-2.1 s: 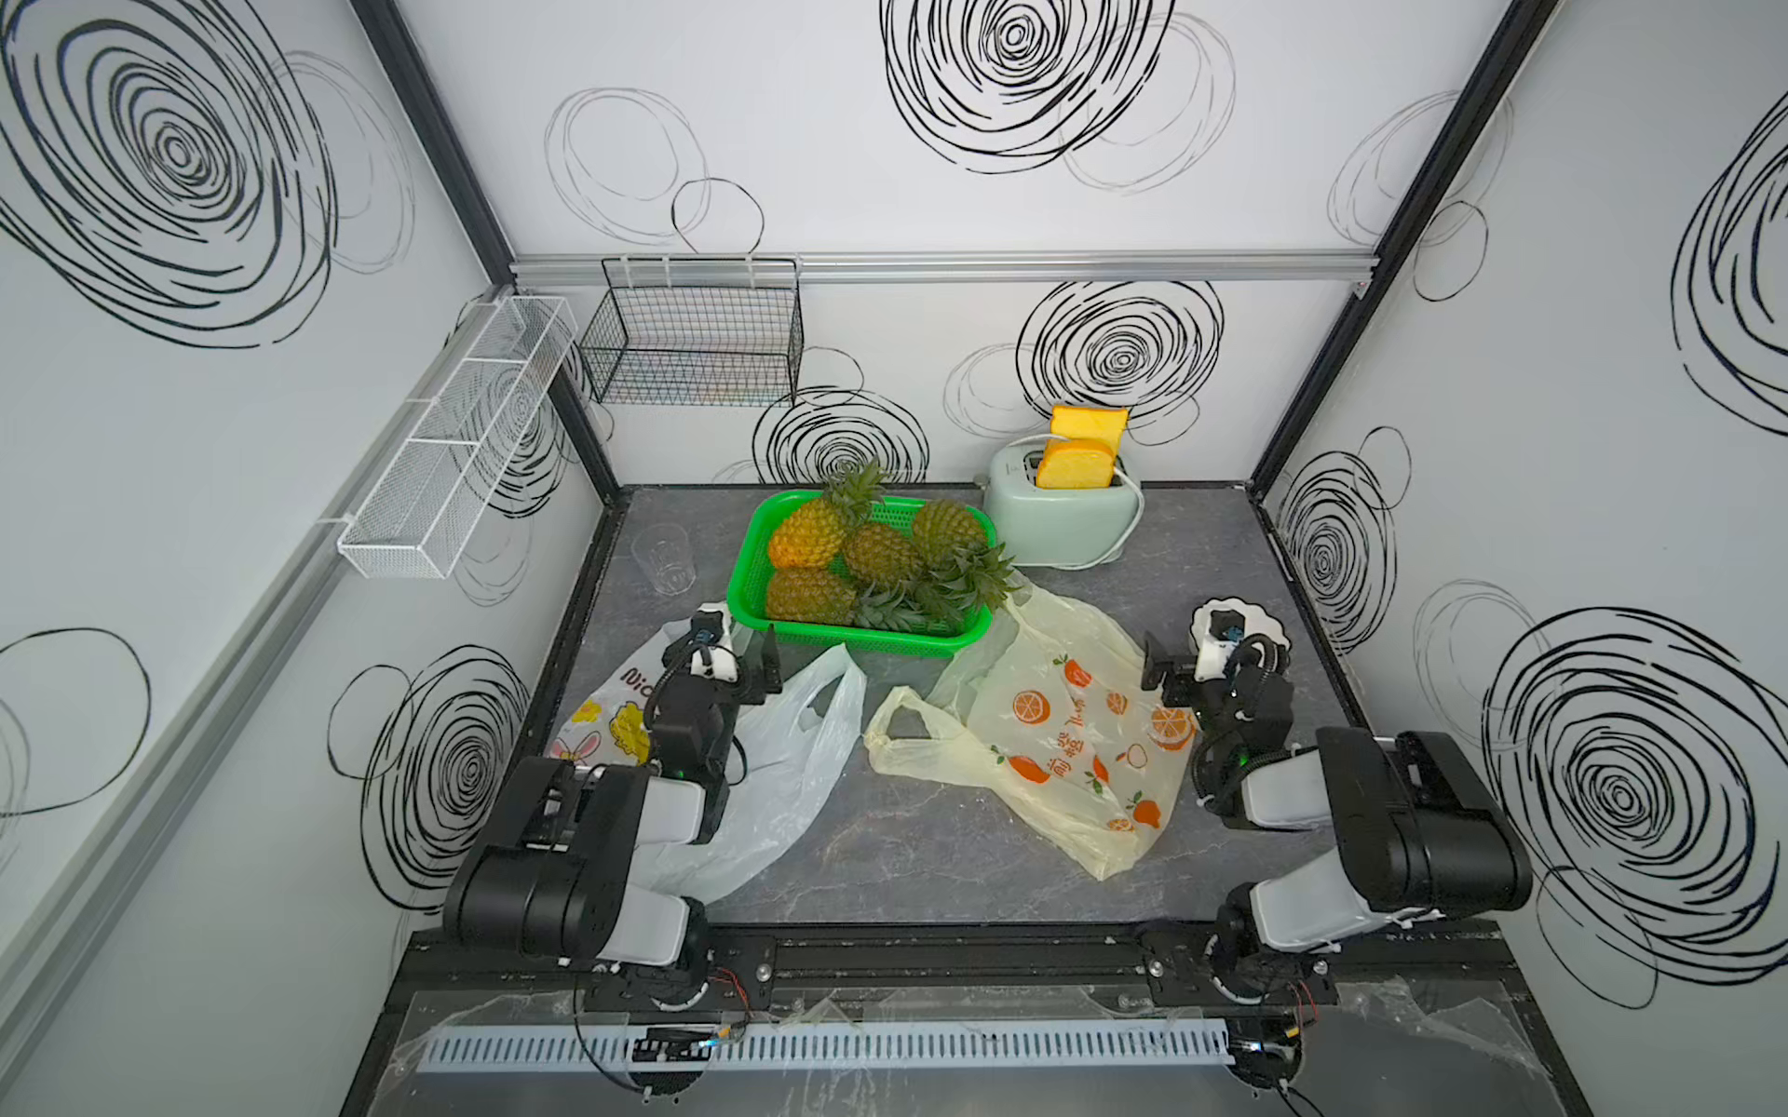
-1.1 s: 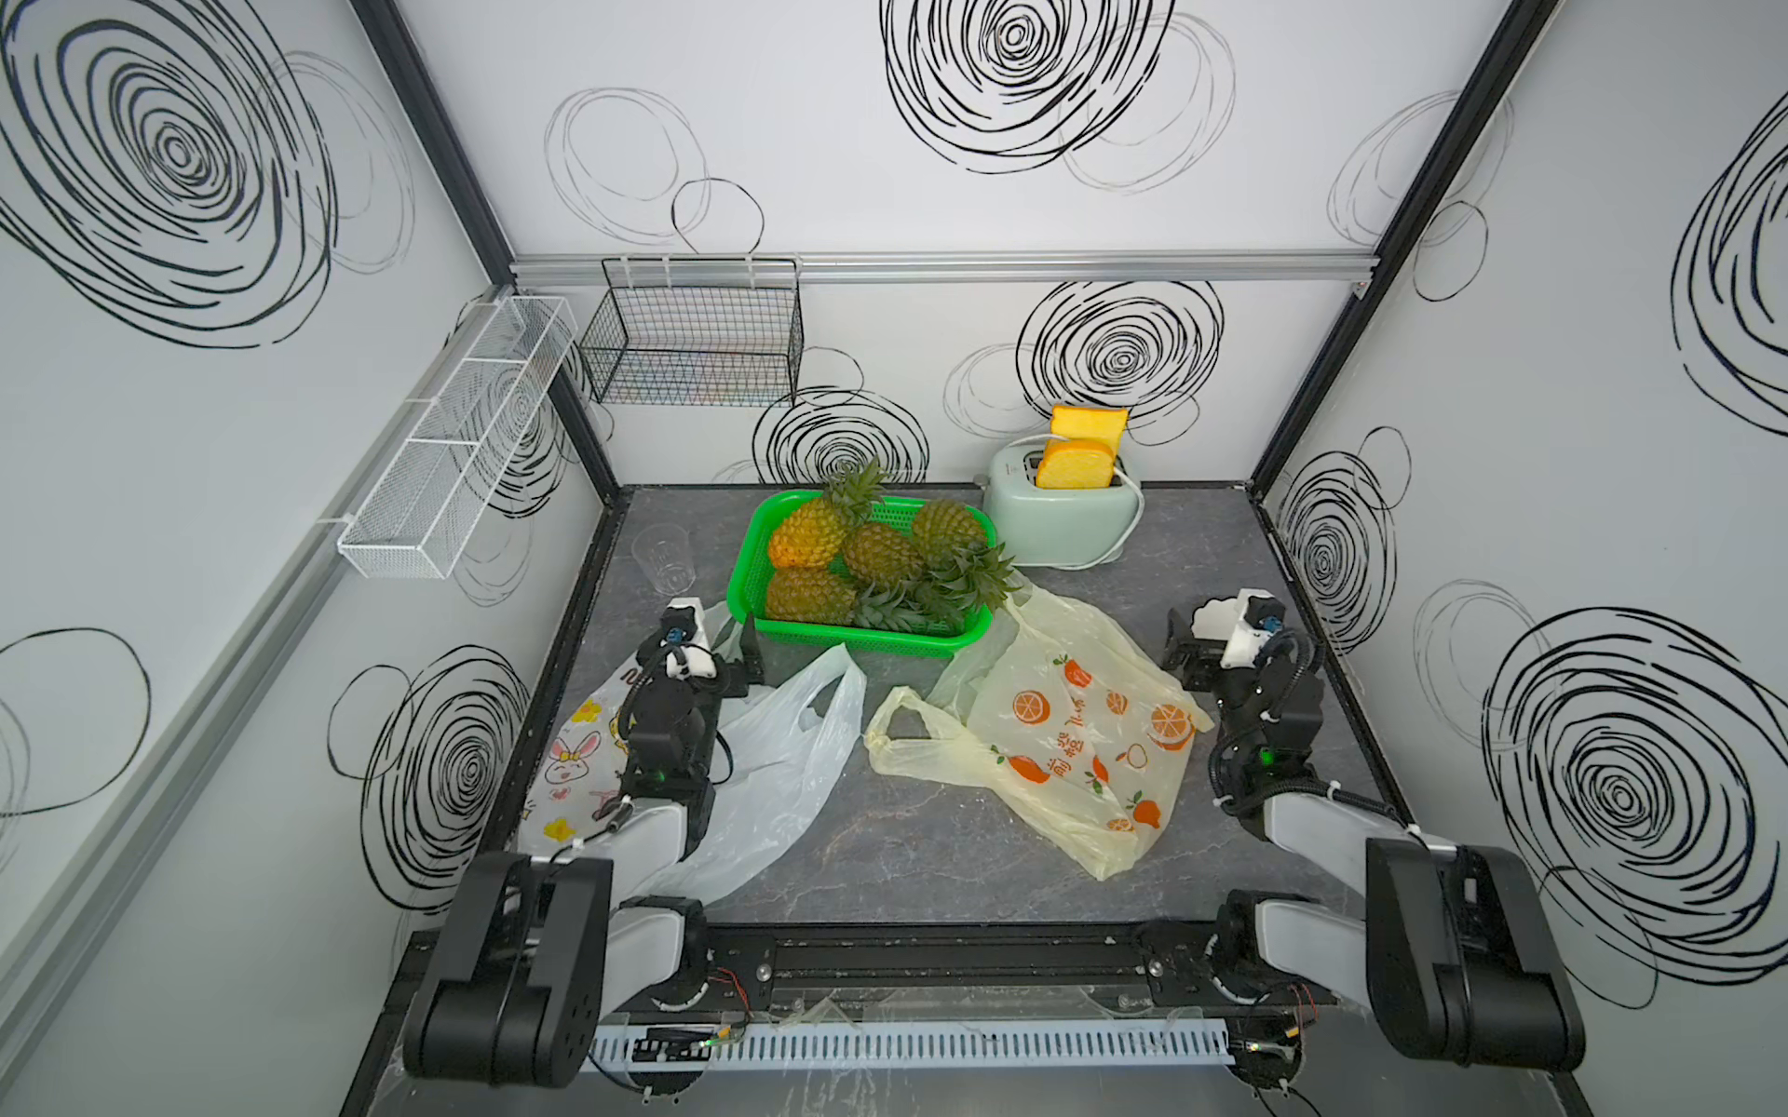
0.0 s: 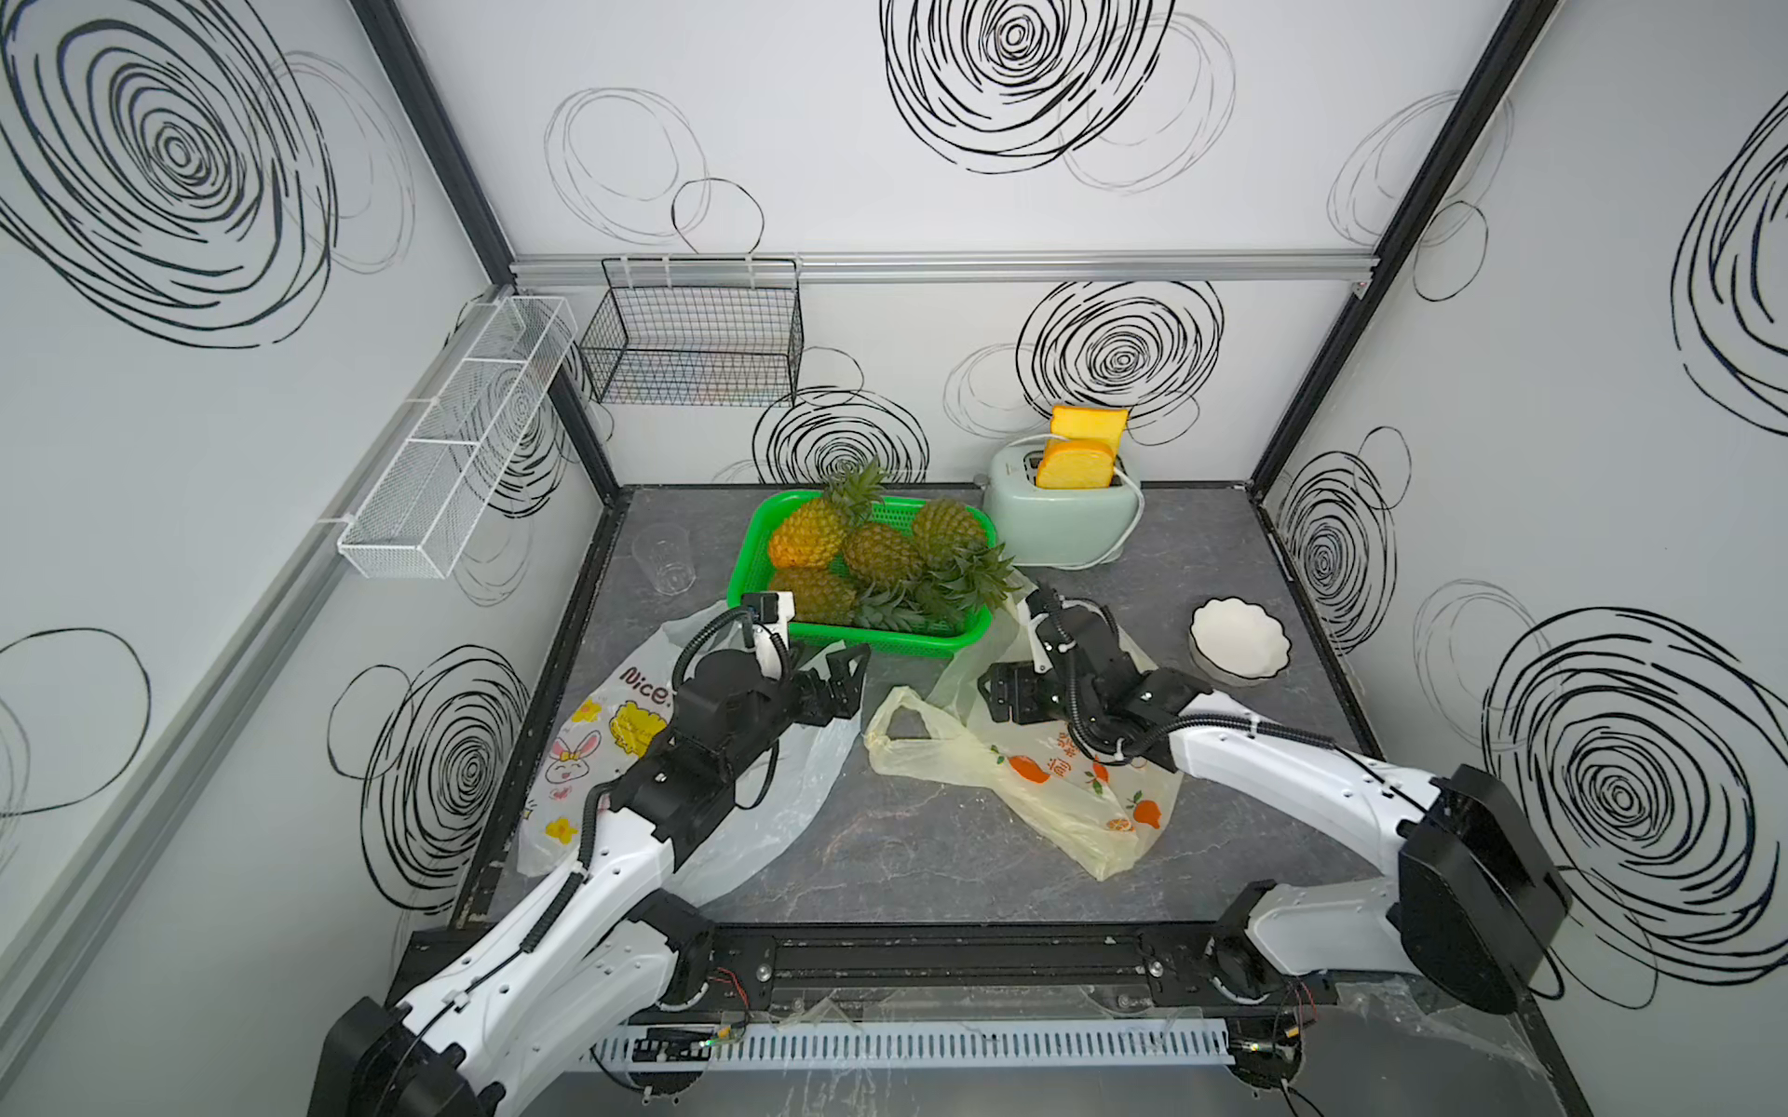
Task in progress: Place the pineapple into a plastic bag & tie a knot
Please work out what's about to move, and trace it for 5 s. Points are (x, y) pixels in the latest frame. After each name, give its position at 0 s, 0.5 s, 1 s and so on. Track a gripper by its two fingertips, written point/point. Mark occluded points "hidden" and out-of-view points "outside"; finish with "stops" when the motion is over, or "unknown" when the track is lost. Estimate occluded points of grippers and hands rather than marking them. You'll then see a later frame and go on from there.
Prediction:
yellow plastic bag with orange print: (1050, 729) (1050, 729) (1050, 729) (1062, 740) (1085, 754) (1096, 757) (1105, 759) (1120, 762) stops
left gripper: (835, 645)/(866, 653) (841, 656)/(861, 670) (841, 655)/(859, 669) (843, 647)/(864, 658) (903, 679)/(934, 727) (948, 728)/(969, 797) (959, 758)/(953, 811) (970, 776)/(955, 818) (982, 792)/(969, 831) (993, 807)/(982, 845) (999, 809)/(992, 858)
right gripper: (981, 679)/(997, 670) (964, 645)/(986, 631) (947, 642)/(965, 633) (982, 649)/(992, 640) (1046, 683)/(1052, 673) (1072, 707)/(1077, 694) (1077, 720)/(1083, 706) (1066, 685)/(1071, 671) (1052, 682)/(1060, 672) (1040, 694)/(1051, 687) (1053, 696)/(1064, 689)

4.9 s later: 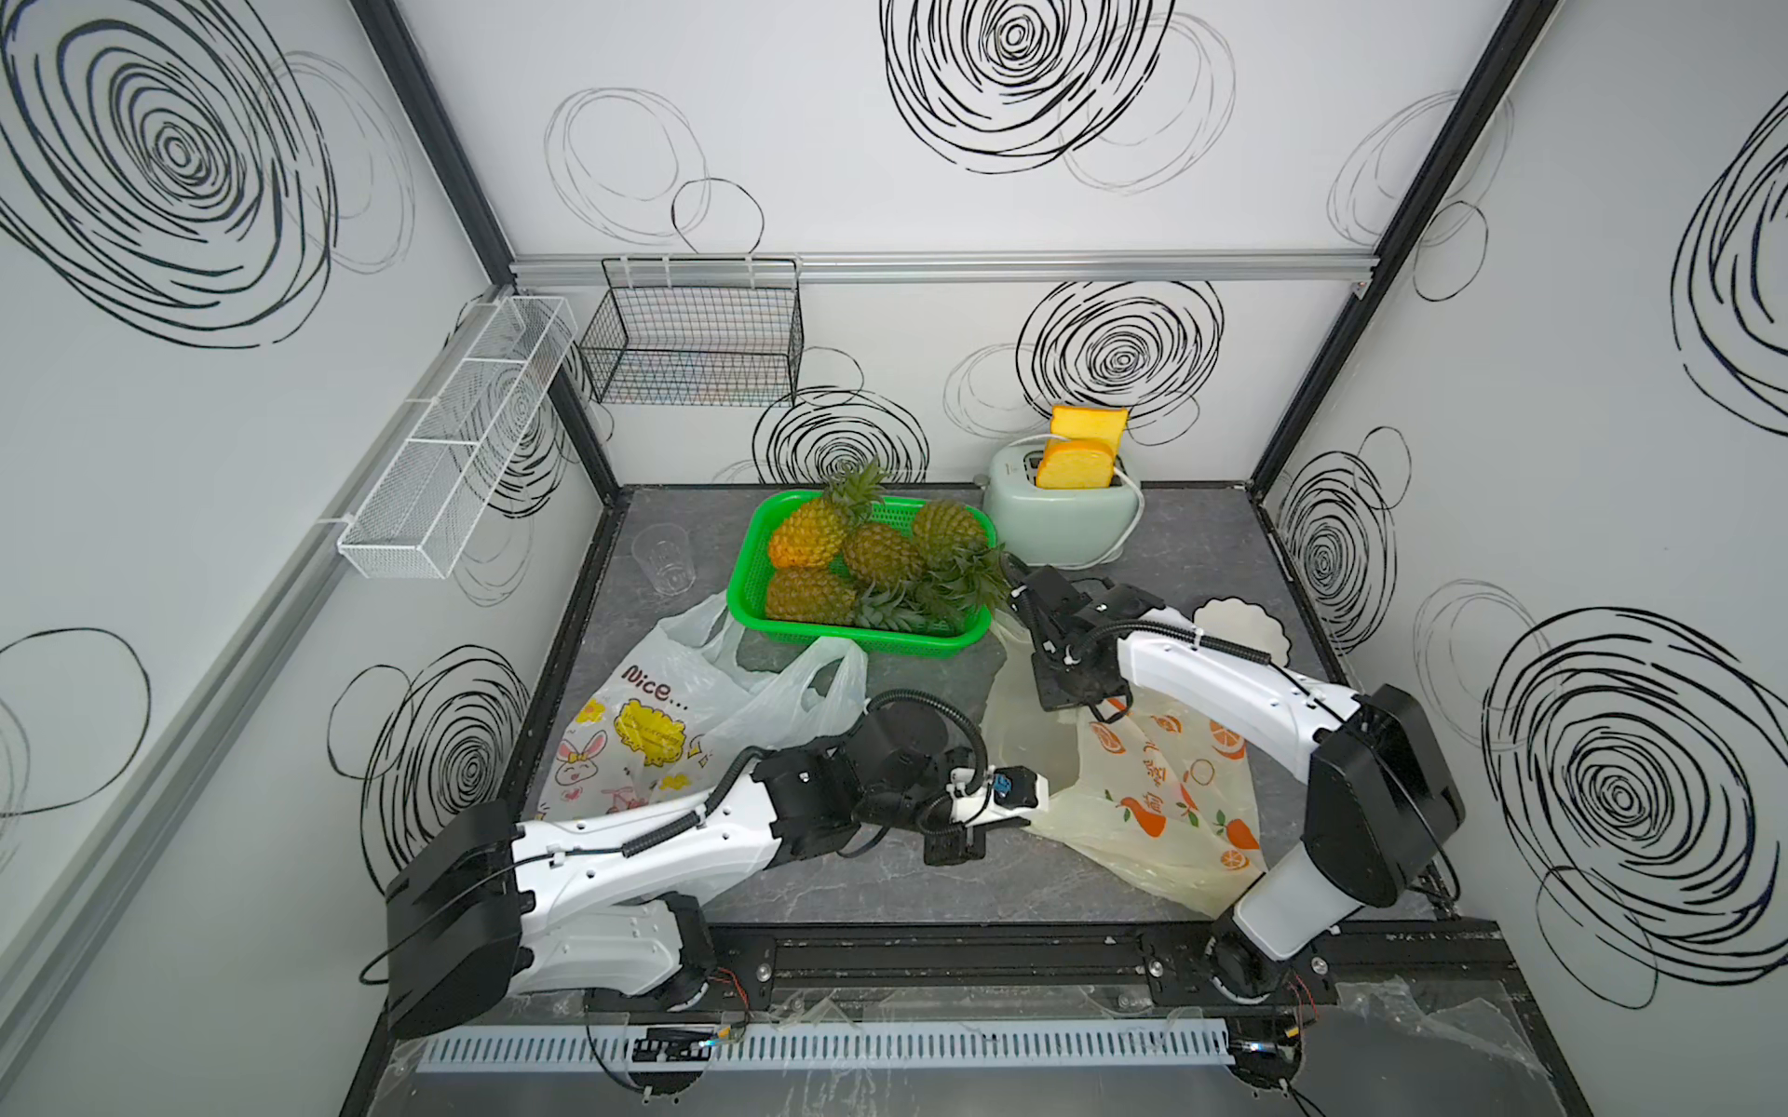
yellow plastic bag with orange print: (1129, 762) (1117, 762) (1103, 756) (1094, 747) (1089, 733) stops
greenish pineapple: (958, 550) (958, 550) (958, 550) (958, 550) (958, 550) (958, 550) (958, 550) hidden hidden hidden (936, 522)
left gripper: (997, 818)/(986, 855) (1004, 774)/(1014, 871) (974, 712)/(1000, 762) (984, 698)/(1008, 732) (969, 640)/(995, 675) (939, 611)/(977, 642) (978, 567)/(1006, 591) (980, 567)/(1011, 578) (977, 575)/(1008, 584) (971, 577)/(992, 588) (945, 571)/(962, 582)
right gripper: (1045, 695)/(1056, 690) (1087, 698)/(1096, 687) (1117, 698)/(1124, 687) (1136, 705)/(1142, 691) (1146, 702)/(1151, 689) (1137, 687)/(1143, 676) stops

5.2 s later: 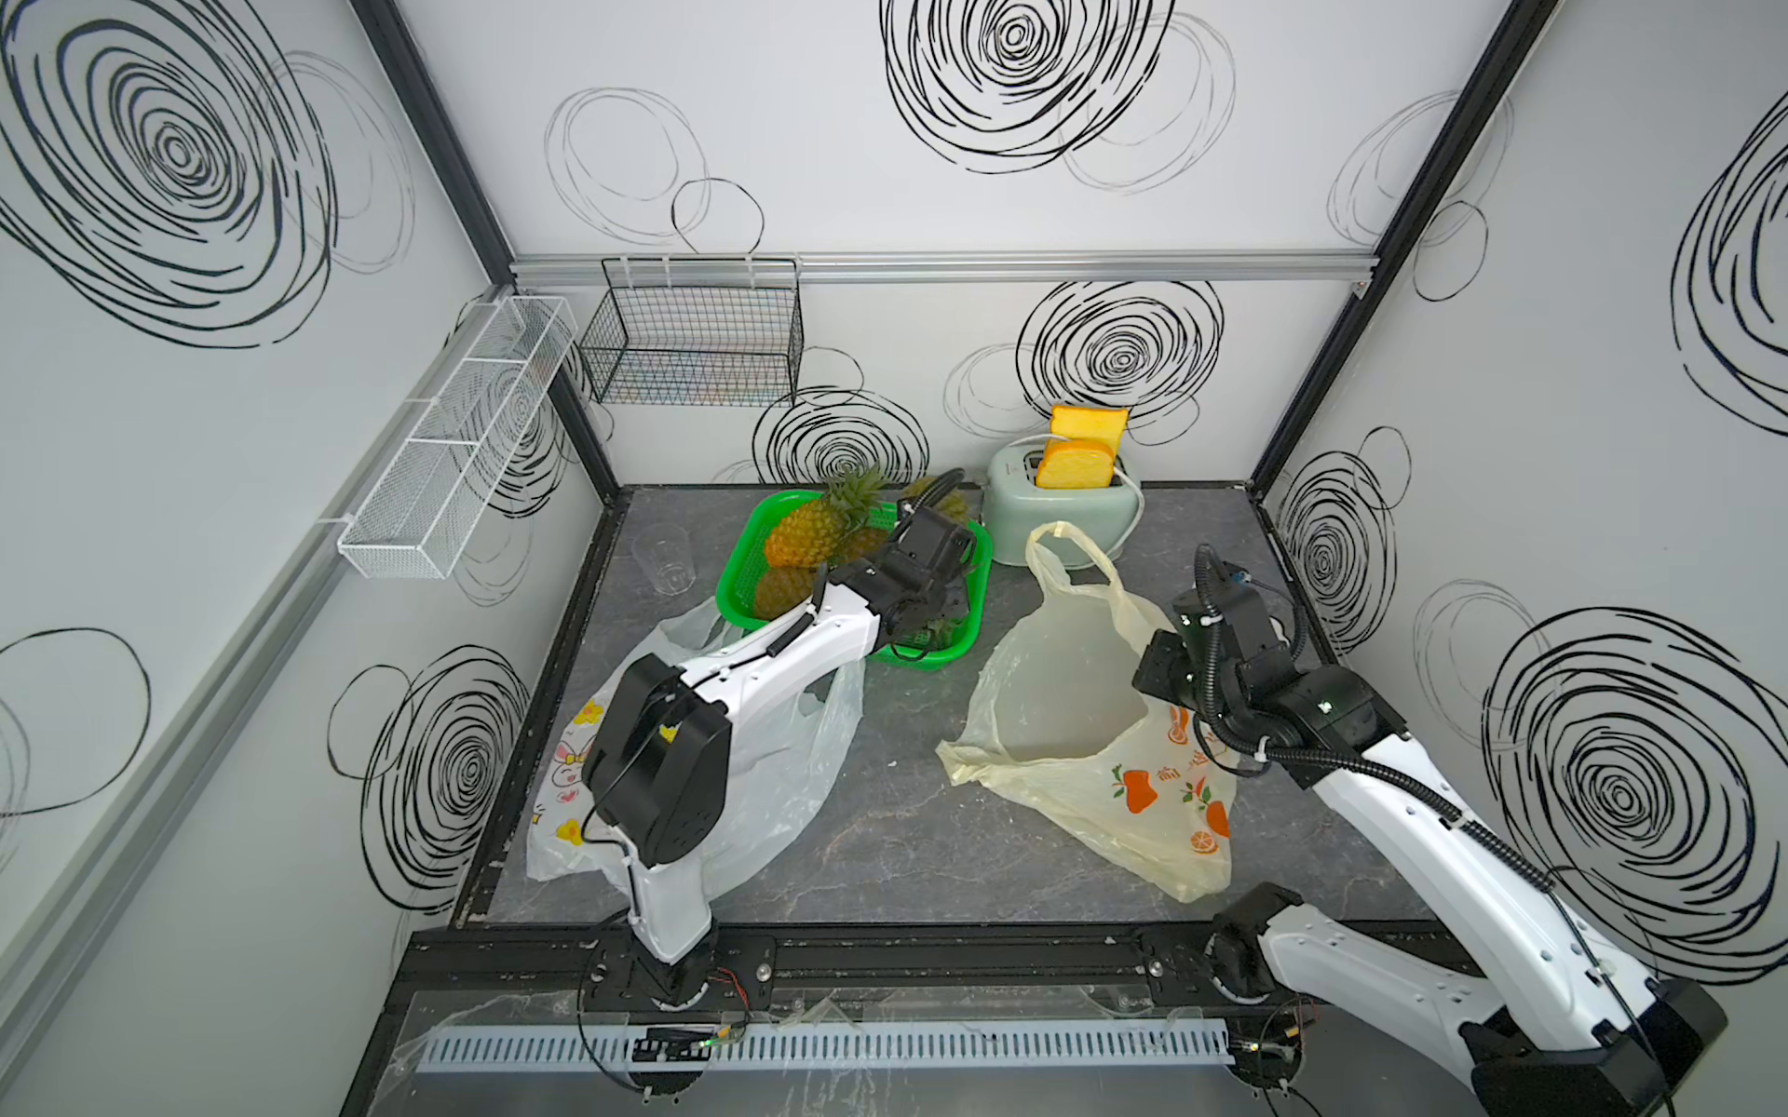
yellow plastic bag with orange print: (1095, 729) (1092, 729) (1084, 723) (1073, 712) (1080, 729) (1094, 742) (1092, 746) (1099, 768) stops
greenish pineapple: (936, 522) (908, 508) (930, 589) (995, 732) (1041, 721) (1072, 742) (1066, 750) (1082, 773) (1069, 781) (1059, 796) (1056, 801)
left gripper: (933, 567)/(950, 578) (877, 553)/(897, 564) (877, 612)/(888, 631) (944, 723)/(942, 748) (1003, 716)/(996, 741) (1044, 739)/(1033, 765) (1042, 750)/(1030, 778) (1062, 770)/(1051, 800) (1063, 776)/(1054, 820) (1007, 741)/(1018, 800) (921, 647)/(944, 691)
right gripper: (1134, 681)/(1140, 670) (1129, 681)/(1134, 670) (1117, 673)/(1123, 662) (1092, 653)/(1095, 639) stops

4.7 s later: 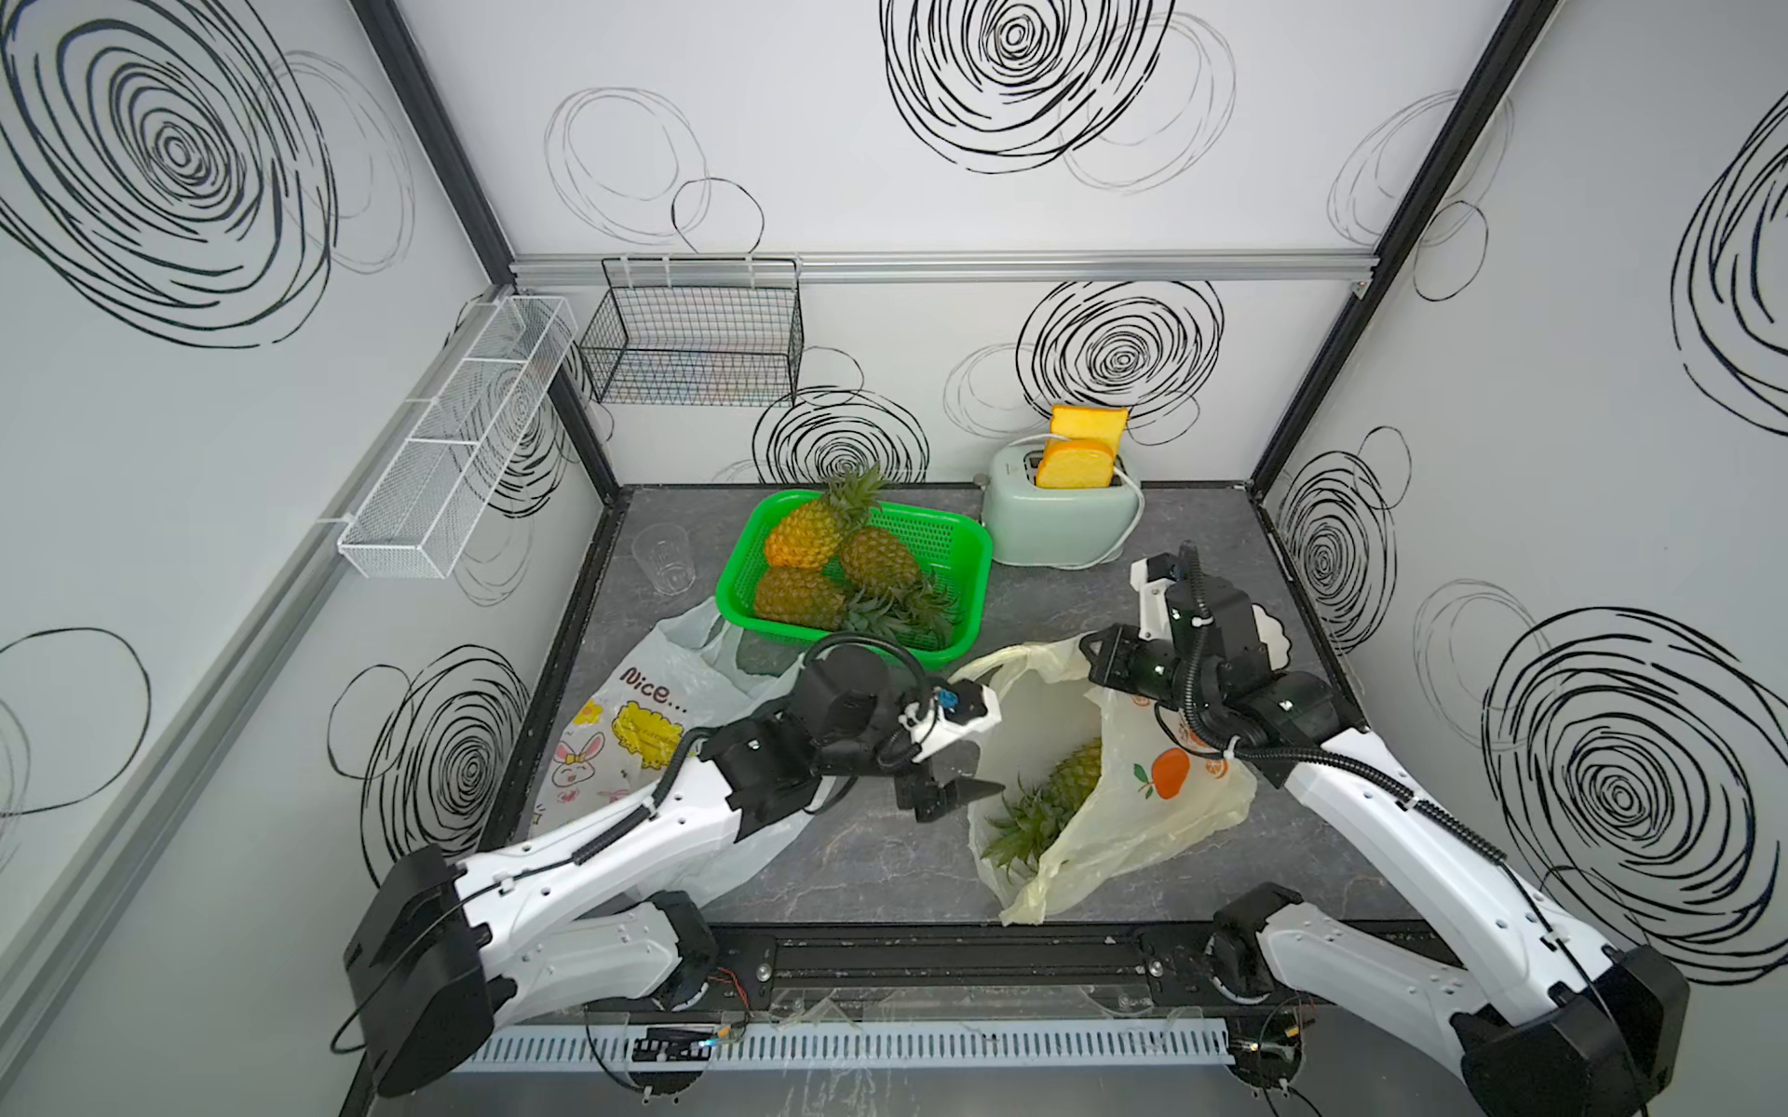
yellow-orange pineapple: (819, 522) (819, 522) hidden (819, 522) (819, 522) (819, 522) (820, 521) (829, 517) (849, 536) (915, 680) (972, 778)
left gripper: (983, 726)/(1003, 790) (890, 608)/(915, 642) (858, 528)/(888, 546) (866, 498)/(902, 513) (861, 493)/(903, 508) (858, 494)/(897, 510) (857, 493)/(879, 504) (850, 482)/(872, 490) (845, 487)/(865, 496) (918, 598)/(925, 619) (984, 678)/(985, 701)

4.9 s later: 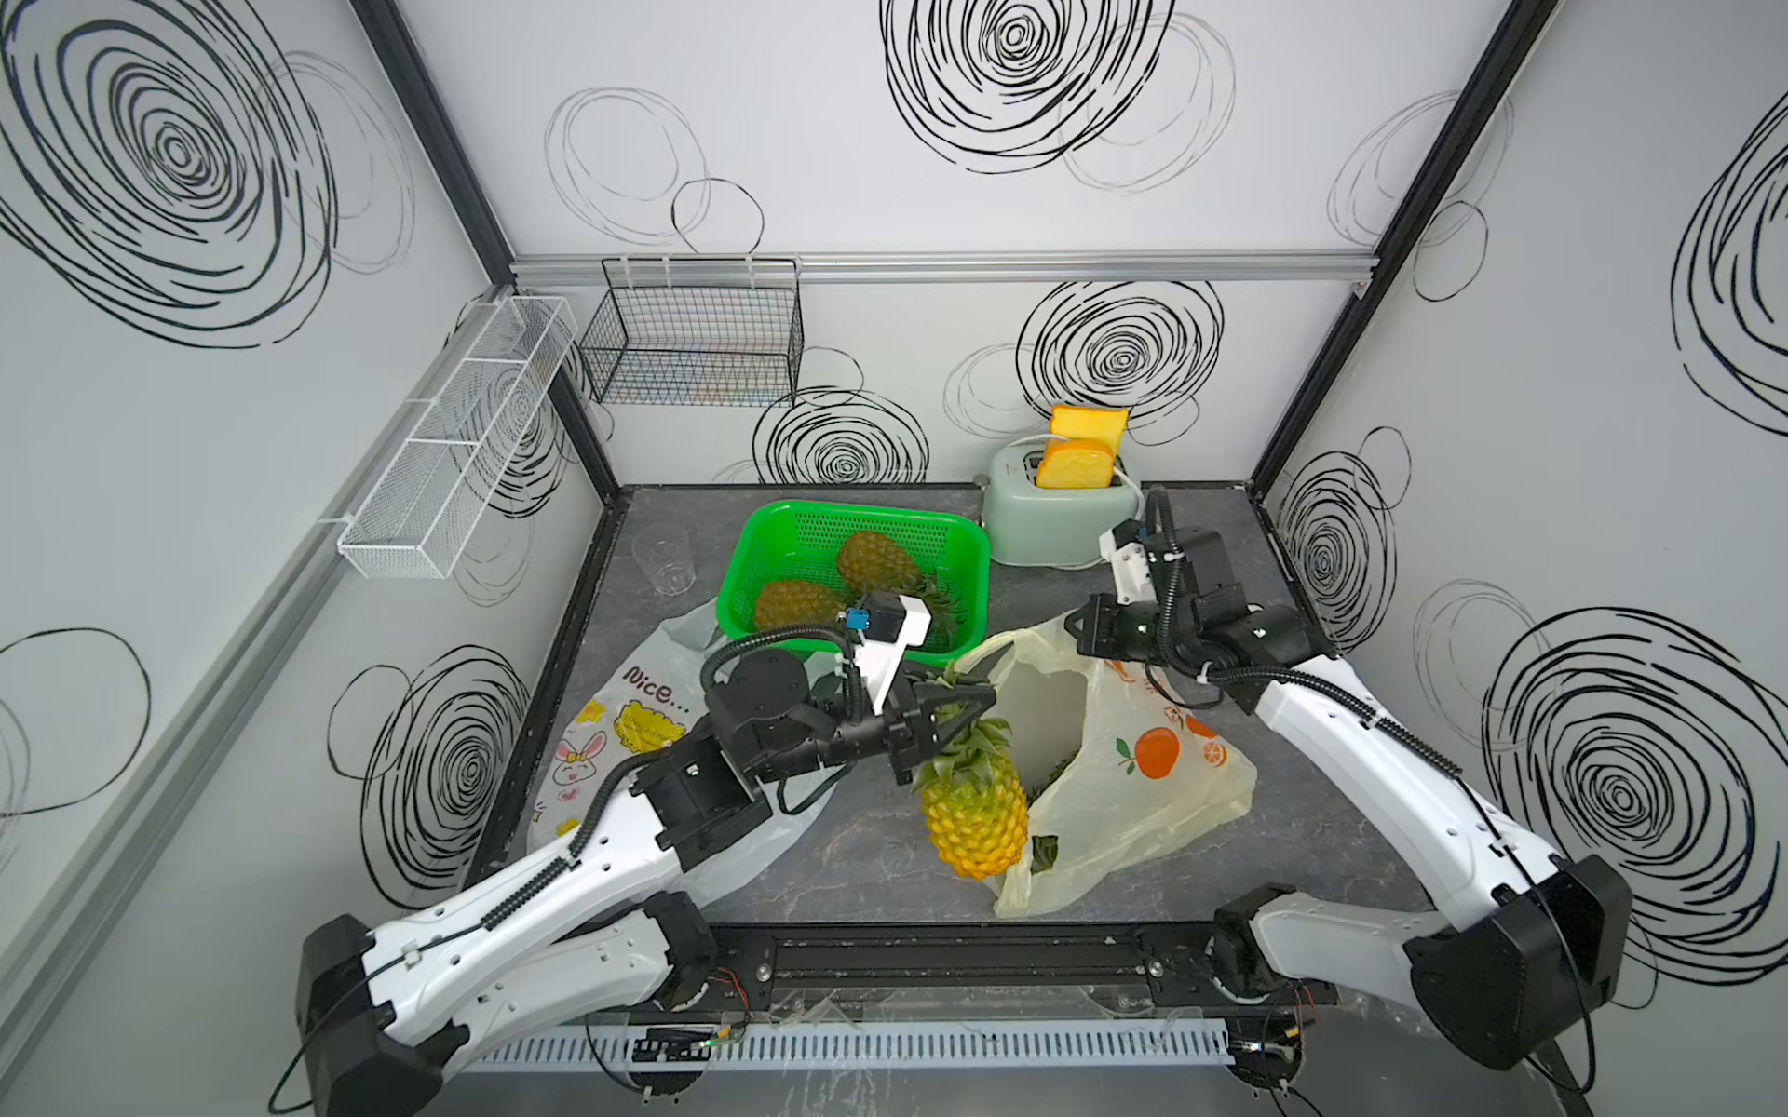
yellow plastic bag with orange print: (1101, 760) (1104, 762) (1104, 762) (1118, 763) (1132, 764) (1143, 765) stops
greenish pineapple: (1064, 810) (1064, 810) (1064, 810) (1081, 813) (1098, 816) (1113, 819) stops
yellow-orange pineapple: (969, 787) (989, 712) (1017, 687) (1024, 702) (1031, 717) (1035, 734) (1030, 759) (1026, 779) (1032, 776) stops
left gripper: (986, 684)/(986, 707) (972, 634)/(975, 662) (986, 626)/(995, 653) (995, 657)/(1004, 683) (1004, 689)/(1013, 713) (1006, 722)/(1014, 746) (979, 755)/(988, 791) (960, 783)/(967, 827) (972, 790)/(972, 830) (981, 794)/(975, 829) (983, 782)/(981, 813)

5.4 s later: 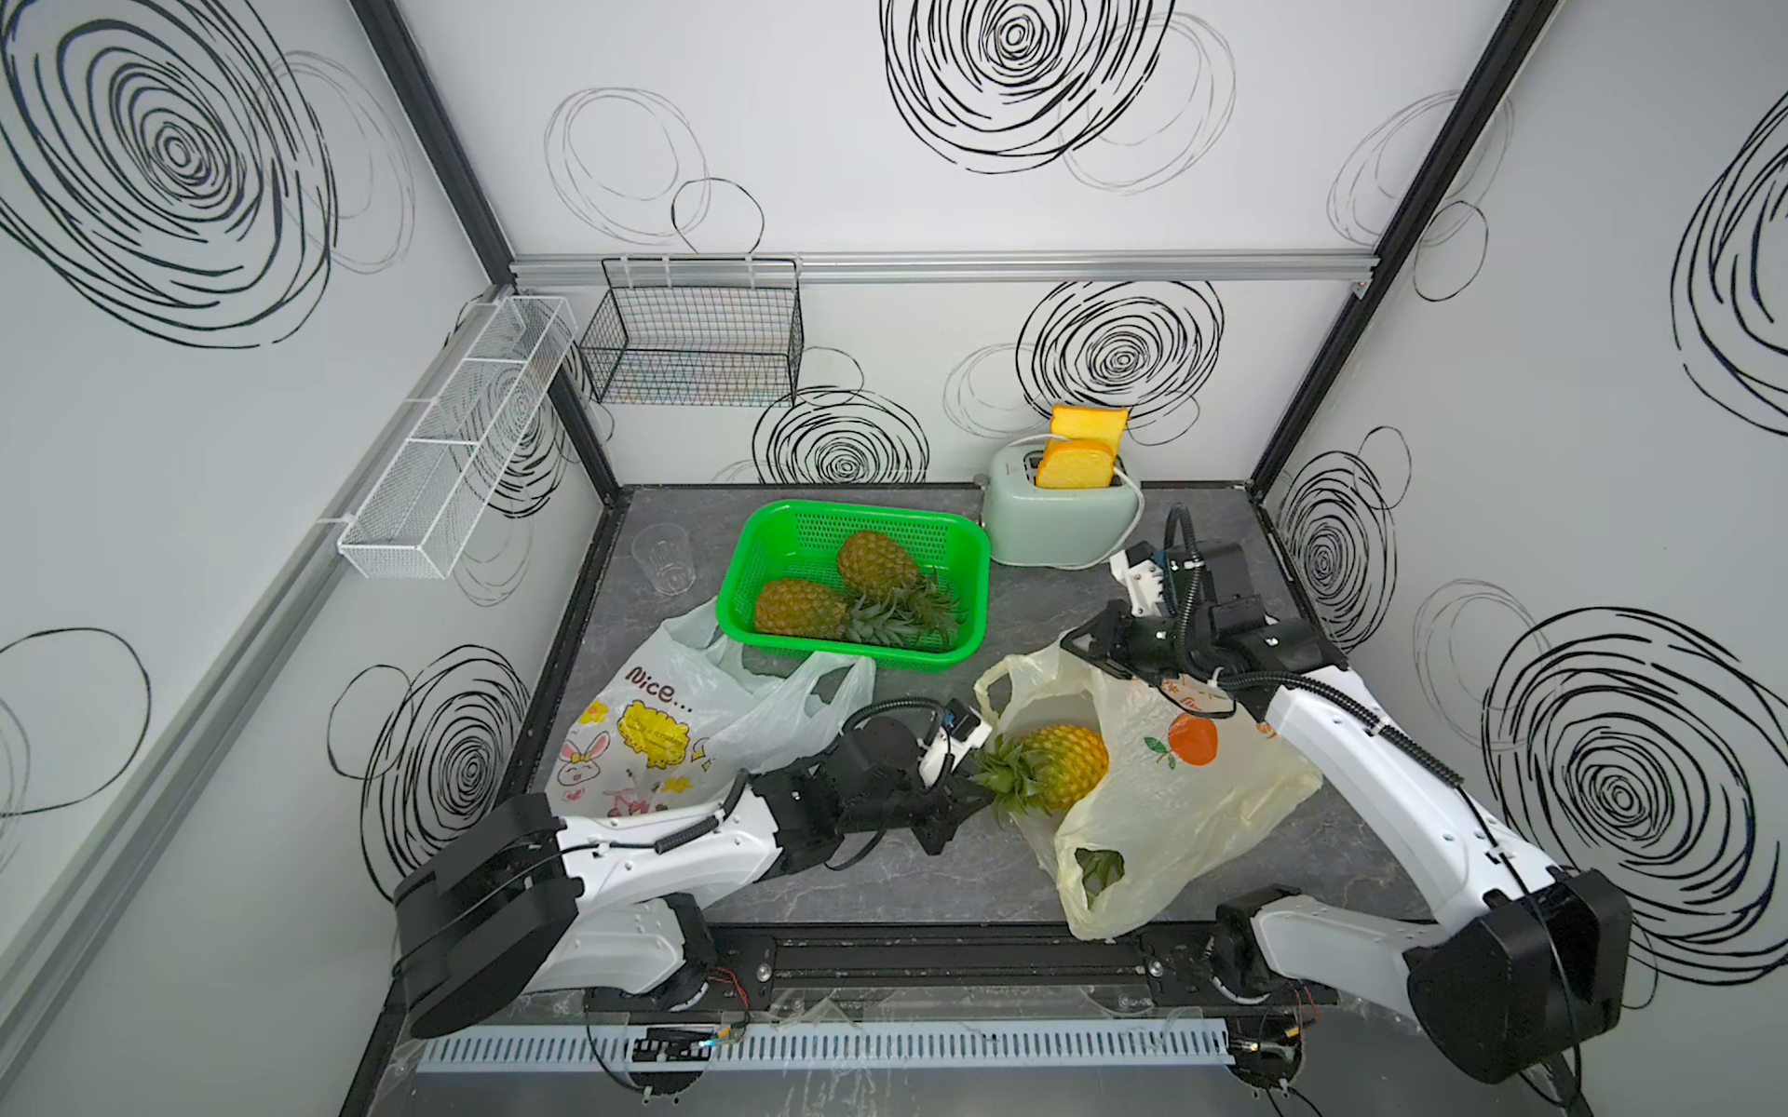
yellow plastic bag with orange print: (1145, 774) (1147, 775) (1149, 776) (1151, 774) (1150, 771) (1149, 768) (1148, 762) (1141, 747) (1126, 740) stops
greenish pineapple: (1126, 829) (1128, 831) (1129, 832) (1129, 832) (1129, 832) (1131, 832) (1133, 826) (1134, 798) (1123, 785) stops
yellow-orange pineapple: (1042, 768) (1044, 773) (1046, 775) (1047, 771) (1064, 757) (1084, 740) (1102, 724) (1098, 712) (1057, 700) (1073, 698) (1073, 707)
left gripper: (986, 771)/(989, 799) (992, 785)/(996, 821) (994, 789)/(999, 829) (992, 778)/(995, 813) (1008, 757)/(1013, 786) (1029, 734)/(1035, 756) (1049, 717)/(1057, 734) (1053, 725)/(1059, 742) (1015, 718)/(1024, 736) (1062, 704)/(1070, 732) (1059, 743)/(1048, 793)
right gripper: (1059, 645)/(1062, 634) (1055, 647)/(1058, 636) (1053, 648)/(1055, 637) (1051, 648)/(1054, 637) (1047, 642)/(1050, 631) (1043, 634)/(1046, 623) (1038, 626)/(1041, 614) (1035, 616)/(1038, 605) (1038, 623)/(1041, 612) (1020, 623)/(1023, 612) (1023, 626)/(1025, 614)

